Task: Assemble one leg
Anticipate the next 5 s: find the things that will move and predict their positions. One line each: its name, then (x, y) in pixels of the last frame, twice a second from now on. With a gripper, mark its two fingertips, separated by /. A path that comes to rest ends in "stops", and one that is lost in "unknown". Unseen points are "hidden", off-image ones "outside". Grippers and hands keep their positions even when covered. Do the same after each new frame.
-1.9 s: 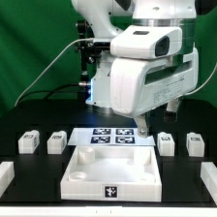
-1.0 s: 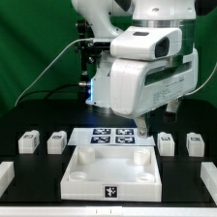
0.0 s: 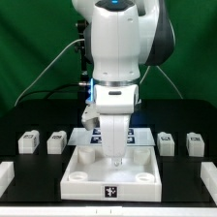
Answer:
white square tabletop: (112, 173) (112, 173) (108, 177) (108, 177) (134, 181) (162, 185) stops
robot gripper: (117, 168)/(118, 149) (117, 166)/(117, 151) (118, 161)/(118, 157) (118, 161)/(118, 157) (137, 163)/(136, 159) (161, 170)/(160, 166) (162, 173)/(159, 163) (162, 175)/(158, 160) (162, 177)/(157, 158) (165, 169)/(172, 152) (171, 153)/(197, 143)

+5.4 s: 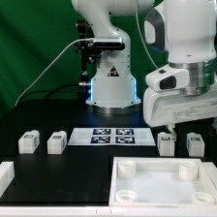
white table leg with tags: (195, 144) (195, 144) (195, 144) (196, 144) (196, 144) (197, 144) (197, 140) (193, 126) (187, 109) (189, 110) (193, 116)
robot gripper: (175, 141)/(215, 136) (178, 139)/(215, 135) (176, 137)/(215, 134) (180, 140)/(215, 138) (185, 145)/(213, 143) (189, 146)/(209, 145) (189, 142)/(207, 140) (184, 127)/(203, 125) (177, 108)/(198, 104) (177, 108)/(200, 104) (180, 112)/(205, 108)

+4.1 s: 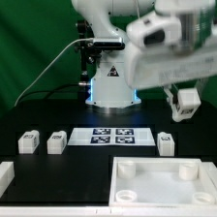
white table leg with tags: (186, 105) (190, 111) (193, 117) (197, 123) (200, 146) (203, 162) (205, 167) (208, 172) (208, 175) (209, 177) (209, 178)
robot gripper: (175, 104)/(197, 100) (178, 109)/(201, 105) (181, 113)/(206, 109) (183, 118)/(210, 114) (186, 141)/(214, 135) (189, 156)/(215, 150) (192, 161)/(215, 155) (194, 165)/(215, 159) (195, 169)/(215, 163) (189, 172)/(215, 163) (184, 173)/(215, 163)

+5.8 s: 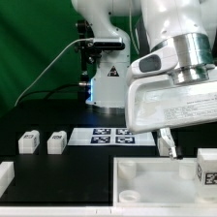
white table leg with tags: (209, 178) (209, 178) (209, 178) (208, 178) (206, 177) (205, 175) (207, 175) (208, 176) stops
robot gripper: (181, 158)/(215, 151) (189, 165)/(215, 155) (195, 168)/(215, 160) (196, 170)/(215, 163) (194, 167)/(215, 166) (193, 163)/(215, 169) (197, 163)/(215, 171) (193, 162)/(215, 170) (193, 163)/(215, 169) (193, 165)/(215, 169) (192, 166)/(215, 168)

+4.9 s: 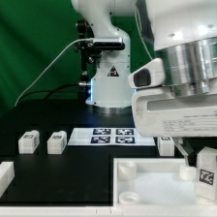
robot gripper: (193, 166)/(215, 168) (188, 165)/(215, 170) (183, 165)/(215, 171) (182, 169)/(215, 165) (195, 173)/(215, 169) (190, 168)/(215, 170) (200, 166)/(212, 176) (204, 166)/(209, 181) (198, 163)/(215, 177) (180, 169)/(215, 176) (194, 168)/(209, 177)

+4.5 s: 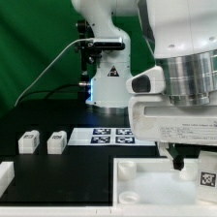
white table leg with tags: (210, 179) (210, 180) (210, 180) (208, 180) (208, 180) (208, 180) (207, 179) (209, 180) (206, 181) stops
robot gripper: (180, 169)/(215, 176) (194, 168)/(209, 177) (208, 167)/(200, 179) (204, 164)/(205, 183) (194, 164)/(215, 182) (187, 169)/(215, 180) (198, 171)/(212, 179) (207, 172)/(204, 183) (201, 169)/(205, 189) (192, 169)/(211, 183) (183, 168)/(215, 177)

